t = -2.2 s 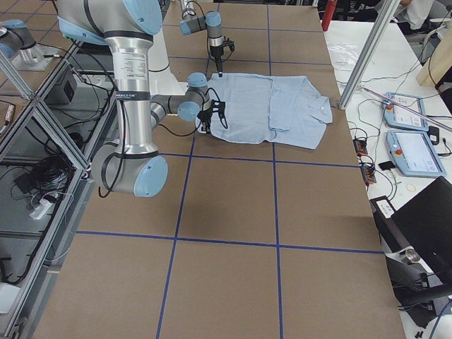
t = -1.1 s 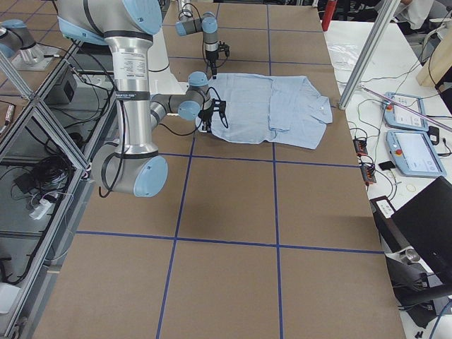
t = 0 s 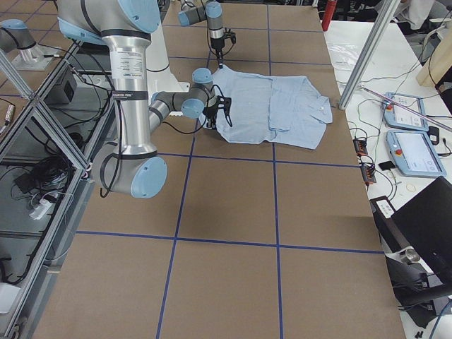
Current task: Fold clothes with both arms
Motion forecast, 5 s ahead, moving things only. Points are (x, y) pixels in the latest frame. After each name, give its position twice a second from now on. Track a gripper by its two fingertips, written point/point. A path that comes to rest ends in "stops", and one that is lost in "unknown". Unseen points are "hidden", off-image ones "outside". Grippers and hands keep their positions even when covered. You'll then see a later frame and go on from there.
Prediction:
light blue shirt: (268, 109) (272, 109) (276, 109) (282, 110) (289, 110) (294, 110) stops
robot's left gripper: (221, 68)/(221, 69) (223, 65)/(223, 65) (227, 62)/(227, 62) (251, 54)/(251, 54) (281, 55)/(281, 55) (300, 62)/(300, 62) (303, 64)/(303, 64) (301, 63)/(305, 65) (298, 58)/(305, 62) (295, 57)/(302, 60) (294, 57)/(301, 60)
robot's right gripper: (215, 129)/(215, 129) (222, 126)/(222, 126) (230, 122)/(230, 122) (250, 112)/(250, 112) (284, 114)/(284, 114) (304, 122)/(304, 122) (310, 123)/(310, 123) (313, 123)/(313, 125) (309, 120)/(307, 132) (282, 129)/(280, 144) (270, 134)/(267, 148)

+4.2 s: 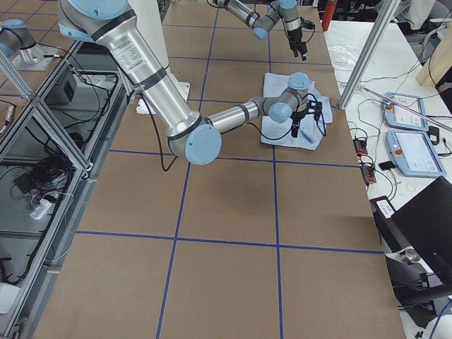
light blue shirt: (294, 112) (294, 112) (294, 112) (288, 114) (279, 118) (263, 122) (244, 125) (225, 128) stops
robot's left gripper: (296, 58)/(303, 61) (294, 57)/(301, 60) (294, 57)/(300, 60) (292, 56)/(298, 59) (290, 55)/(297, 58) (286, 52)/(292, 54) (283, 53)/(289, 55) (269, 65)/(275, 67) (250, 84)/(257, 87) (246, 88)/(252, 92) (242, 92)/(248, 96)
robot's right gripper: (297, 123)/(294, 137) (274, 133)/(272, 147) (268, 136)/(266, 147) (265, 141)/(265, 141) (249, 139)/(249, 139) (188, 125)/(188, 125) (166, 115)/(164, 121) (200, 105)/(195, 119) (228, 93)/(222, 109) (233, 90)/(228, 106) (234, 89)/(228, 105)

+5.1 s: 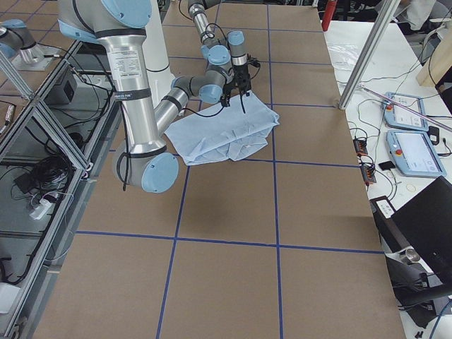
light blue shirt: (223, 129) (229, 124) (235, 120) (245, 115) (256, 111) (263, 108) stops
robot's left gripper: (242, 92)/(248, 96) (245, 95)/(245, 96) (260, 88)/(260, 88) (292, 86)/(292, 86) (302, 84)/(302, 84) (301, 72)/(305, 76) (286, 58)/(289, 62) (278, 52)/(280, 56) (277, 53)/(280, 57) stops
robot's right gripper: (234, 89)/(228, 105) (234, 89)/(228, 105) (235, 89)/(229, 105) (236, 92)/(231, 108) (237, 94)/(232, 110) (238, 98)/(235, 113) (237, 98)/(238, 111) (234, 102)/(238, 113) (230, 107)/(235, 117) (233, 114)/(239, 123) (232, 132)/(238, 141)

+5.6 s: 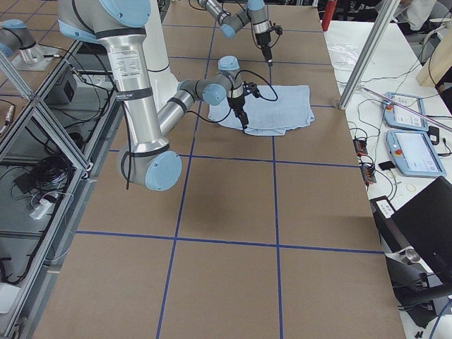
robot's left gripper: (267, 64)/(269, 68) (234, 80)/(238, 85) (223, 81)/(226, 88) (218, 82)/(221, 90) (215, 85)/(217, 91) (214, 84)/(215, 88) (215, 85)/(216, 88) (217, 86)/(217, 87) (219, 85)/(219, 85) stops
robot's right gripper: (238, 117)/(245, 128) (235, 111)/(238, 124) (230, 109)/(232, 122) (229, 108)/(232, 122) (229, 108)/(232, 122) (229, 108)/(232, 122) (229, 109)/(232, 122) (229, 108)/(231, 121) (223, 100)/(220, 113) (221, 99)/(213, 111) (220, 104)/(211, 115)

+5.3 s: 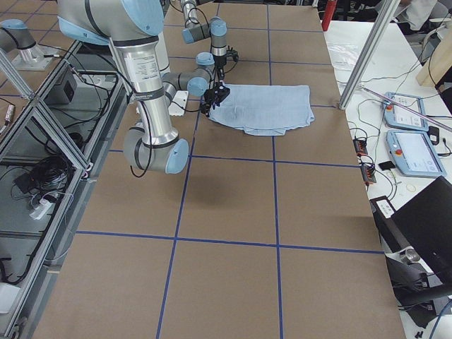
light blue shirt: (263, 108) (263, 108) (263, 108) (263, 108) (263, 108) (263, 106) (263, 105) (252, 105) (241, 105) (242, 105) (247, 105)
robot's left gripper: (220, 85)/(220, 85) (220, 85)/(220, 85) (220, 85)/(220, 85) (220, 85)/(220, 85) (221, 85)/(221, 85) (221, 85)/(221, 85) (216, 79)/(216, 79) (202, 65)/(202, 65) (204, 63)/(204, 63) (232, 66)/(232, 66) (249, 70)/(249, 70)
robot's right gripper: (218, 107)/(208, 117) (217, 111)/(207, 120) (214, 112)/(205, 121) (213, 112)/(205, 120) (211, 116)/(210, 117) (214, 111)/(213, 111) (210, 104)/(210, 104) (195, 86)/(195, 86) (200, 88)/(200, 88) (221, 95)/(221, 95) (242, 97)/(242, 97)

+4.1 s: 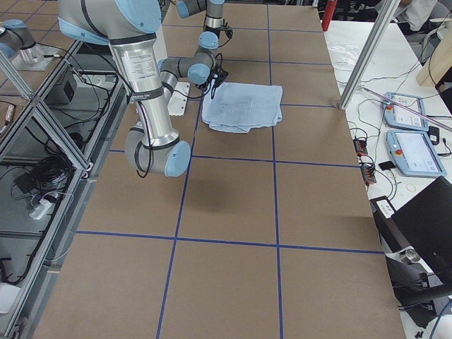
light blue shirt: (239, 105) (243, 105) (247, 105) (252, 105) stops
robot's left gripper: (209, 63)/(209, 63) (237, 67)/(237, 67) (252, 70)/(252, 70) (267, 73)/(267, 73) (272, 79)/(273, 80) (273, 80)/(273, 80) (275, 77)/(278, 78) (281, 68)/(288, 72) (282, 50)/(286, 55) (274, 17)/(273, 24) (263, 5)/(261, 12)
robot's right gripper: (205, 90)/(205, 91) (226, 96)/(226, 96) (247, 98)/(246, 98) (265, 101)/(264, 102) (274, 109)/(274, 109) (277, 110)/(277, 110) (278, 108)/(276, 113) (281, 102)/(276, 114) (289, 118)/(287, 132) (292, 159)/(298, 175) (272, 207)/(279, 228)

